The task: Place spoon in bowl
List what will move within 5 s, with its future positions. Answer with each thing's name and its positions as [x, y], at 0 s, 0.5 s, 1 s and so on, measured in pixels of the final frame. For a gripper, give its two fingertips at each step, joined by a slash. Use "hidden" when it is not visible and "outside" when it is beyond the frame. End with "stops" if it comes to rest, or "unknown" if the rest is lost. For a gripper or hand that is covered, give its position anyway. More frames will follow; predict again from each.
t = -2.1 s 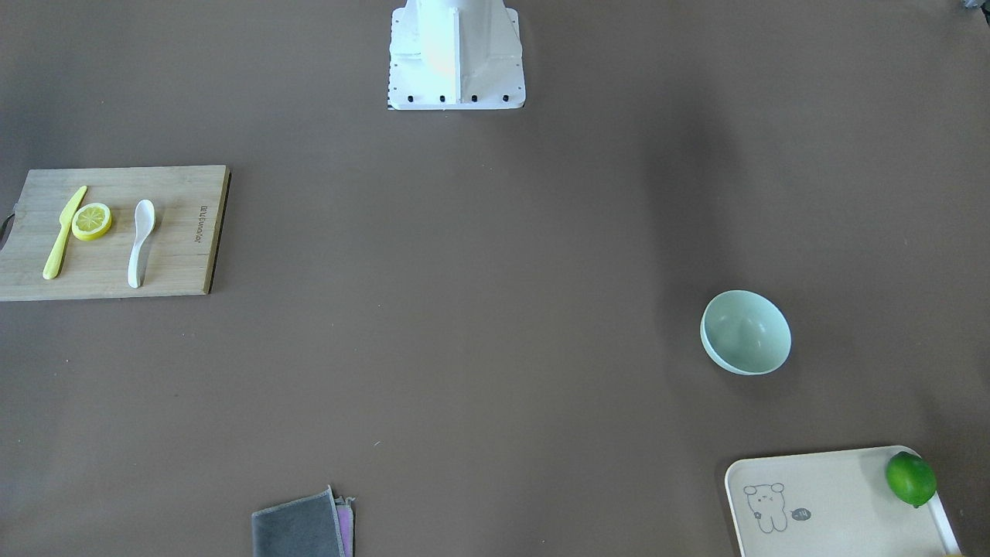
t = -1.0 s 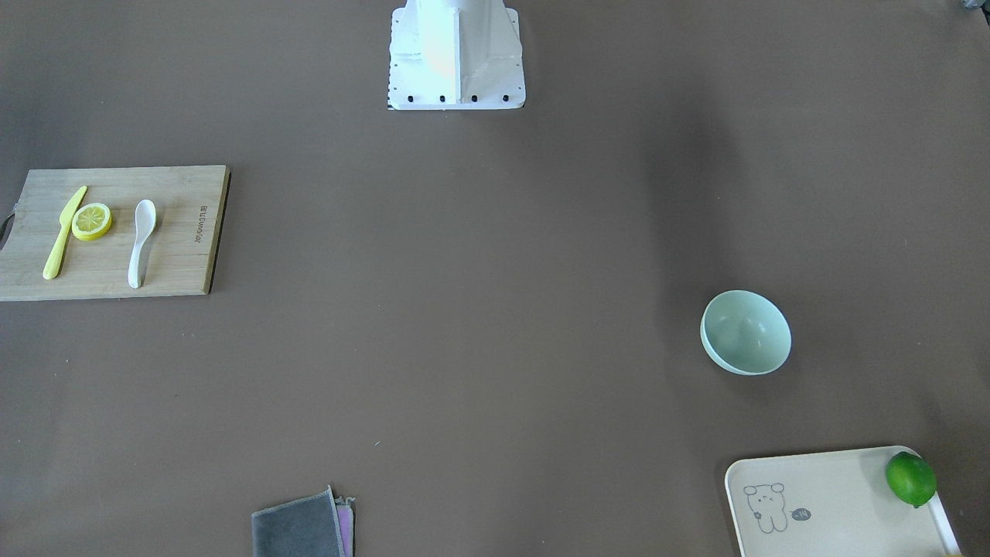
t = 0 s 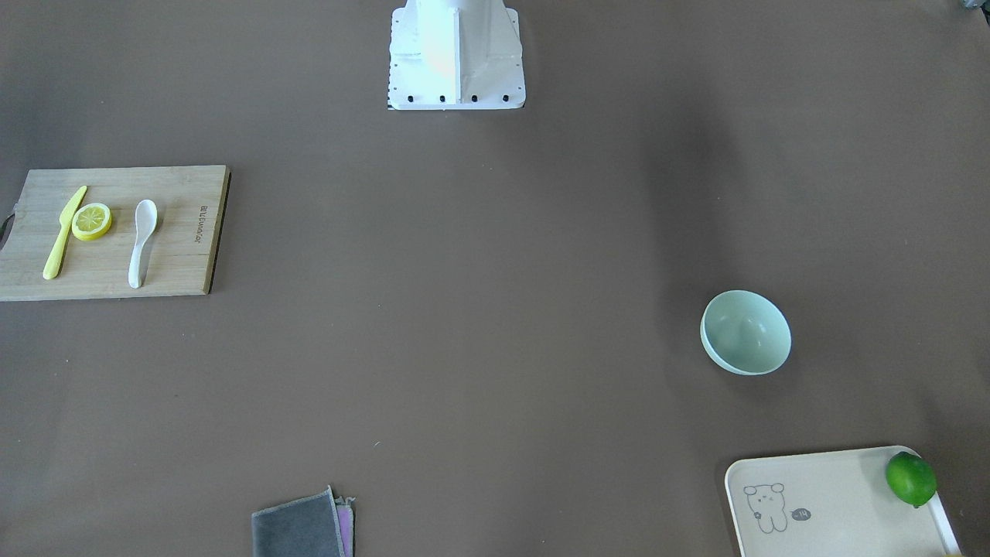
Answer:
pale green bowl: [746, 333] [746, 333] [746, 333] [746, 333] [746, 333] [746, 333] [746, 333] [746, 333] [745, 332] [741, 325] [672, 314]
robot's left gripper: outside outside outside outside outside [971, 254]/[914, 240] [863, 320]/[810, 303] [793, 331]/[743, 314] [788, 332]/[746, 318] [779, 331]/[777, 331] [718, 343]/[716, 343]
robot's right gripper: outside outside outside outside outside outside outside outside outside outside [19, 250]/outside

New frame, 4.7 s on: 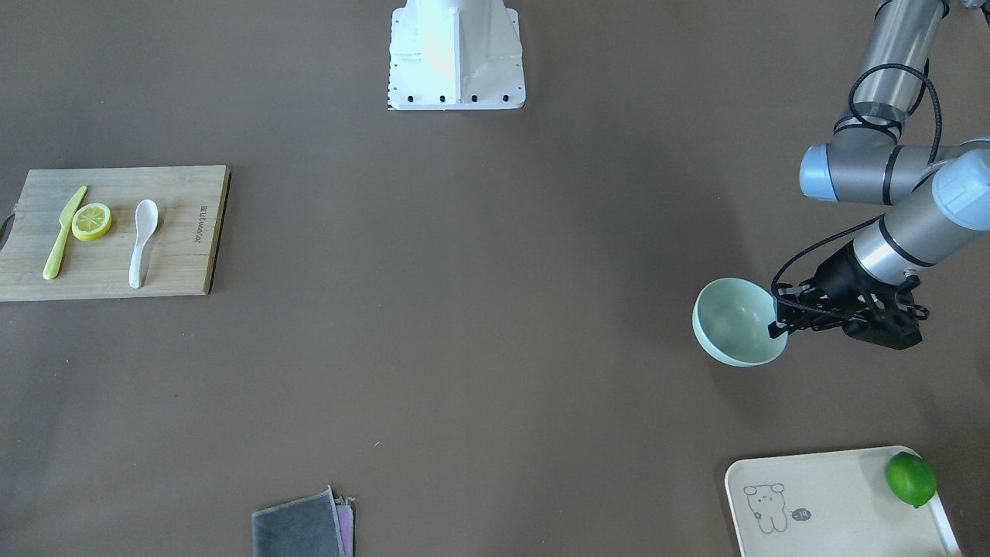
pale green bowl: [739, 322] [636, 309] [533, 296] [471, 267] [456, 258] stops
white spoon: [142, 241] [142, 241] [142, 241] [142, 241] [142, 241] [142, 241] [142, 241] [142, 241] [151, 242] [181, 242] [210, 243]
robot's left gripper: [772, 335]/[770, 334] [674, 341]/[672, 341] [576, 312]/[573, 312] [504, 272]/[502, 271] [492, 264]/[489, 263] [519, 265]/[478, 258] [550, 279]/[493, 266] [560, 283]/[503, 269] [582, 285]/[524, 270] [689, 299]/[626, 279] [898, 310]/[822, 291]
robot's right gripper: outside [58, 250]/outside [109, 255]/[50, 275] [118, 256]/[62, 264] [138, 255]/[83, 261] [162, 253]/[107, 257] [160, 253]/[106, 255] [162, 257]/[111, 258] [150, 261]/[138, 261] [163, 258]/[153, 259] [212, 261]/[202, 263]

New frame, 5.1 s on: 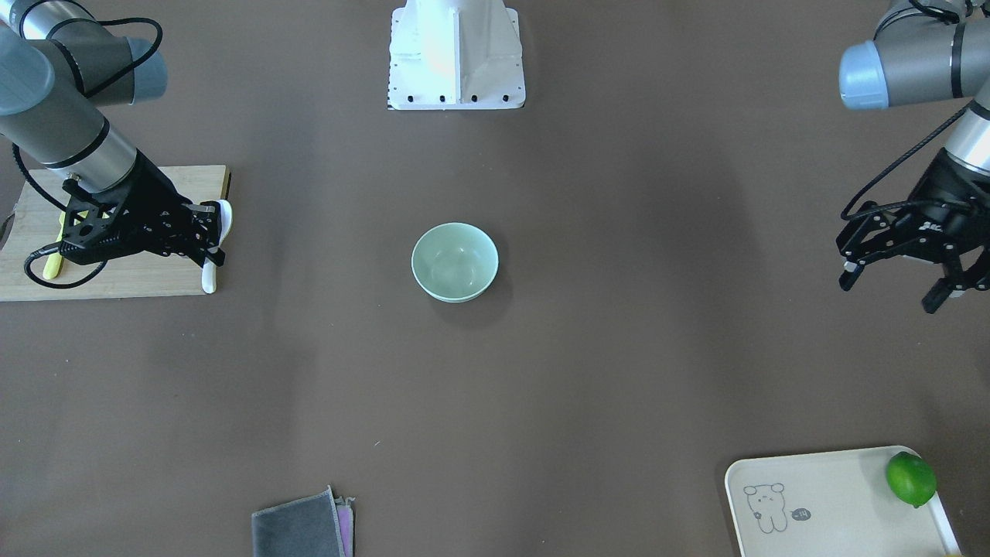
white spoon: [215, 243] [300, 261] [382, 279] [418, 281] [454, 284] stops
robot's left gripper: [921, 309]/[844, 289] [973, 301]/[898, 285] [988, 289]/[918, 278] outside/[931, 276] outside/[948, 276] outside/[950, 274] outside/[950, 274] outside/[949, 276] outside/[949, 278] outside/[948, 276] outside/[934, 265]
robot's right gripper: [221, 262]/[211, 264] [292, 274]/[280, 278] [401, 294]/[389, 298] [462, 312]/[451, 316] [482, 298]/[472, 302] [472, 298]/[460, 302] [488, 284]/[443, 300] [375, 300]/[305, 320] [127, 319]/[56, 333] outside outside

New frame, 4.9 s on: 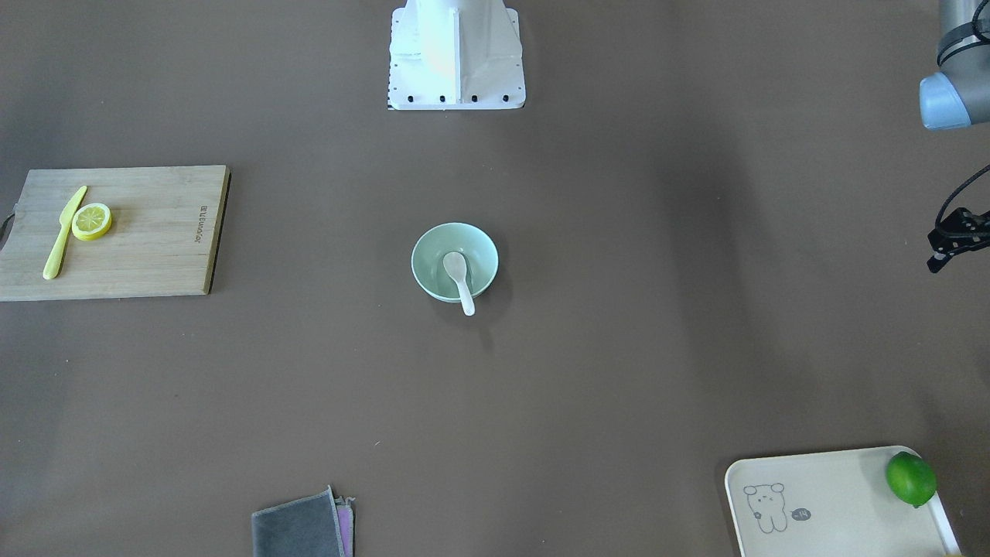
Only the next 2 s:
robot's left gripper: outside/[936, 269] outside/[986, 232] outside stops

